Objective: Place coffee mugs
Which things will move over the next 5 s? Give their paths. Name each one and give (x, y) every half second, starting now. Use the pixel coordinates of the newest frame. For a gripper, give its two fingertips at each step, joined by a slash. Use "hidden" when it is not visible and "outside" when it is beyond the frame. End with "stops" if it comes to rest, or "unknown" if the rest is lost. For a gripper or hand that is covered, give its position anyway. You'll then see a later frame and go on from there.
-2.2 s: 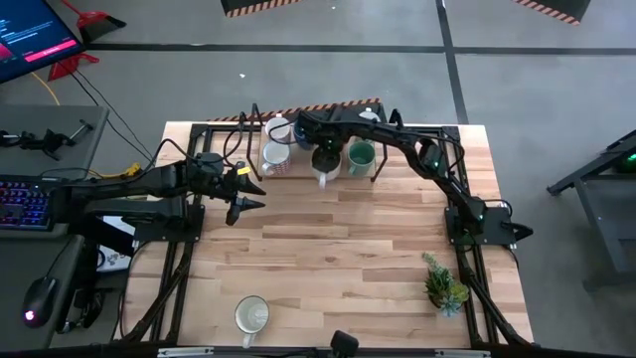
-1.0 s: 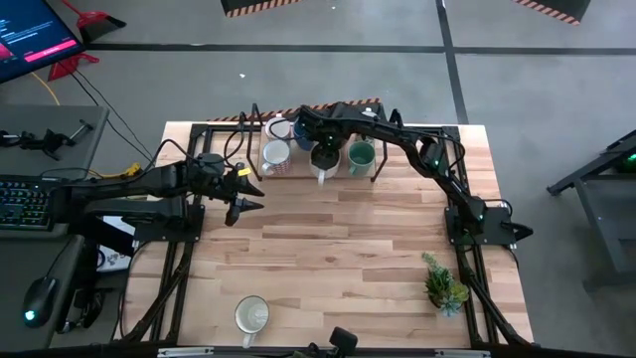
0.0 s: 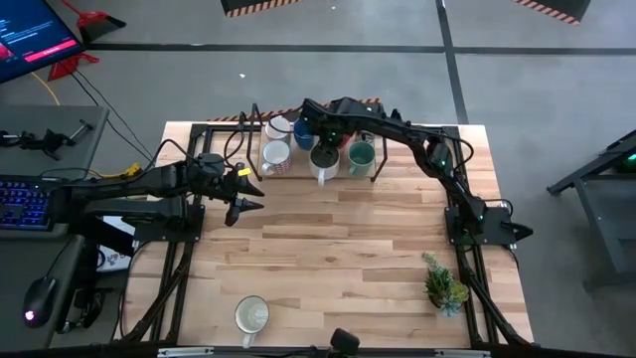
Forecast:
robot's right gripper: (326, 146)/(329, 141) (314, 153)/(316, 147) (304, 158)/(306, 153) (300, 161)/(301, 159) (297, 162)/(297, 160) (304, 160)/(305, 158) (308, 159)/(308, 157) (311, 158)/(312, 156) (313, 157)/(314, 155) (308, 156)/(308, 154) (292, 158)/(292, 156)

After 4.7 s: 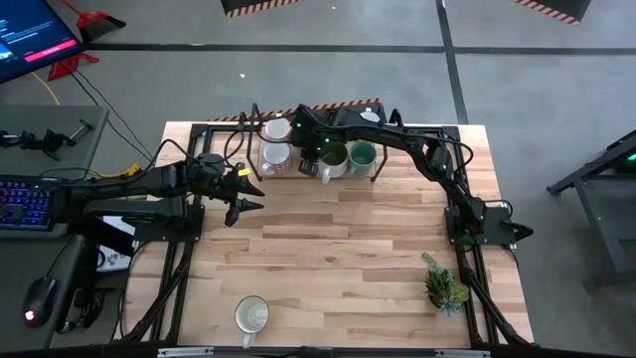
robot's left gripper: (264, 196)/(264, 206) (266, 194)/(265, 204) (267, 186)/(267, 196) (267, 186)/(267, 196) (273, 175)/(275, 186) (283, 136)/(285, 146) (282, 138)/(284, 147) (296, 150)/(296, 155) (303, 154)/(303, 158) (294, 152)/(295, 157) (290, 151)/(291, 156)
robot's right gripper: (303, 157)/(304, 155) (305, 148)/(305, 146) (383, 169)/(383, 166) (390, 206)/(391, 204) (371, 205)/(371, 203) (371, 204)/(371, 202) (373, 207)/(373, 205) stops

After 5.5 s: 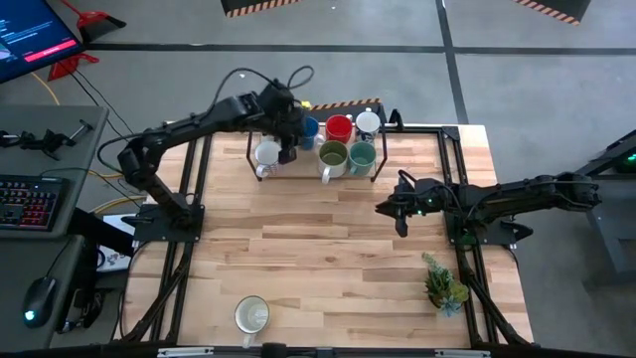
robot's left gripper: (305, 138)/(306, 143) (260, 156)/(258, 162) (247, 195)/(245, 203) (252, 219)/(249, 227) (255, 225)/(251, 234) (252, 237)/(248, 246) (250, 257)/(246, 267) (254, 279)/(251, 289) (254, 287)/(253, 297) (257, 294)/(256, 304) (259, 295)/(258, 305)

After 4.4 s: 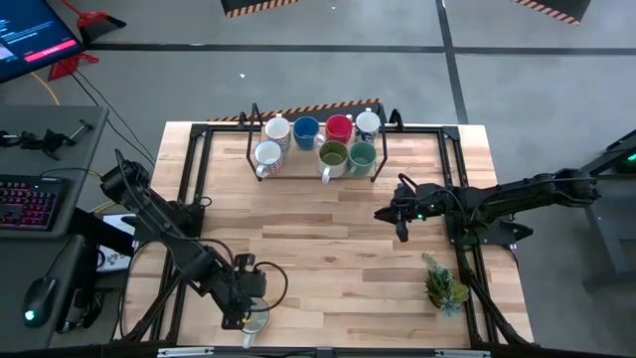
yellow mug with white interior: (251, 317) (251, 317) (251, 317) (251, 317) (251, 317) (250, 314) (260, 291) (277, 219) (287, 193) (296, 173) (300, 161)
robot's left gripper: (257, 294)/(255, 304) (258, 294)/(257, 304) (259, 298)/(258, 308) (259, 299)/(258, 308) (259, 299)/(258, 309) (258, 295)/(257, 303) (269, 280)/(269, 281) (289, 209)/(289, 209) (290, 161)/(290, 161) (299, 150)/(299, 150) (301, 150)/(301, 151)

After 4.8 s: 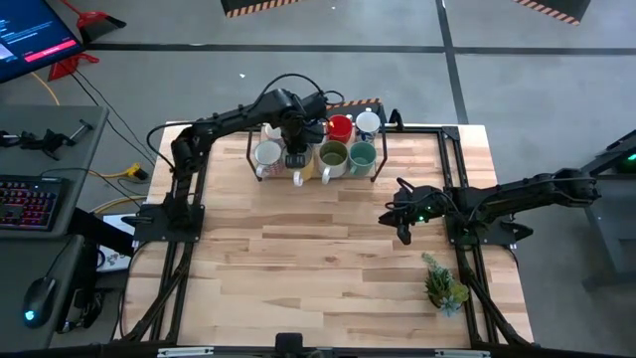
robot's left gripper: (300, 150)/(300, 150) (301, 149)/(301, 150) (302, 145)/(302, 145) (301, 145)/(301, 146) (299, 146)/(299, 146) (299, 146)/(299, 148) (299, 143)/(299, 147) (300, 130)/(300, 135) (295, 129)/(296, 135) (268, 186)/(267, 192) (285, 188)/(285, 194)

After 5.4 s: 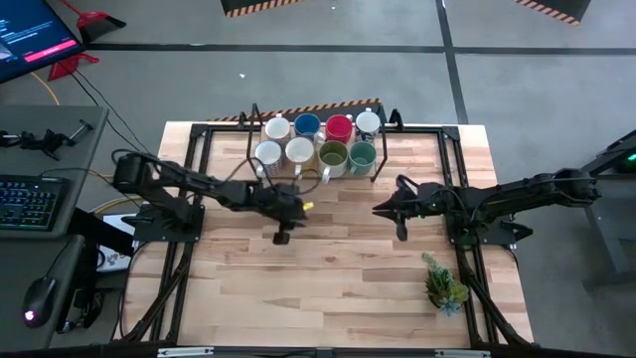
robot's left gripper: (305, 219)/(304, 225) (277, 237)/(276, 242) (258, 234)/(257, 239) (254, 233)/(253, 237) (257, 220)/(256, 225) (259, 207)/(259, 212) (259, 207)/(259, 212) (259, 207)/(259, 212) (259, 208)/(259, 212) (256, 198)/(256, 203) (250, 193)/(251, 198)
robot's right gripper: (372, 211)/(372, 209) (374, 216)/(373, 214) (377, 219)/(376, 217) (376, 220)/(376, 218) (379, 222)/(379, 220) (379, 223)/(379, 221) (381, 224)/(381, 222) (394, 216)/(394, 214) (398, 204)/(398, 201) stops

